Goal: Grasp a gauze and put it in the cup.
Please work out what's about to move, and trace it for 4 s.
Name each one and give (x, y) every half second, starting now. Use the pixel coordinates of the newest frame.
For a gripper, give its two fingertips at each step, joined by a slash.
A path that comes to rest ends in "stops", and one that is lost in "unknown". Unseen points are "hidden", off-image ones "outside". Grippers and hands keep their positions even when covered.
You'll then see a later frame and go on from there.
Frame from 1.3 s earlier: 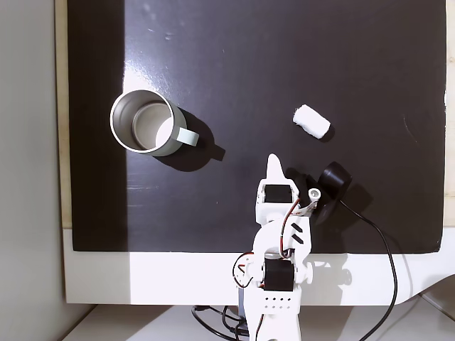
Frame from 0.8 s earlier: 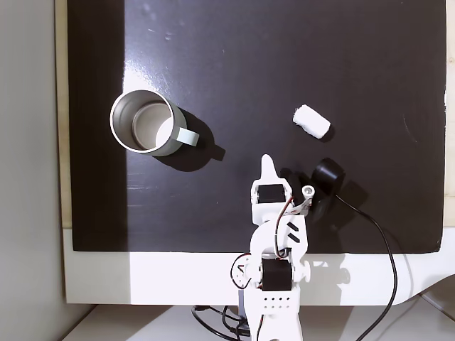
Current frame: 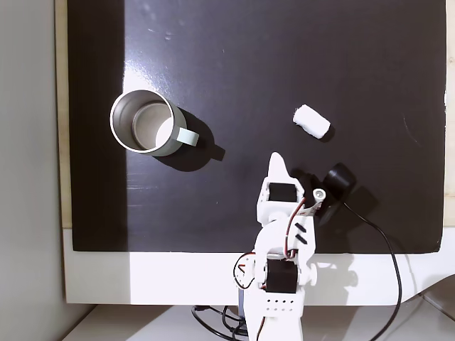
white gauze roll: (311, 121) (311, 121) (311, 121) (311, 122) (309, 126) (292, 124) (245, 109) (183, 98) (137, 120)
gripper: (279, 154)/(279, 154) (305, 130)/(313, 121) (305, 130)/(322, 110) (300, 133)/(316, 113) (300, 134)/(309, 124) (302, 127)/(306, 124) (244, 105)/(246, 100) (181, 93)/(180, 87) (142, 115)/(140, 110)

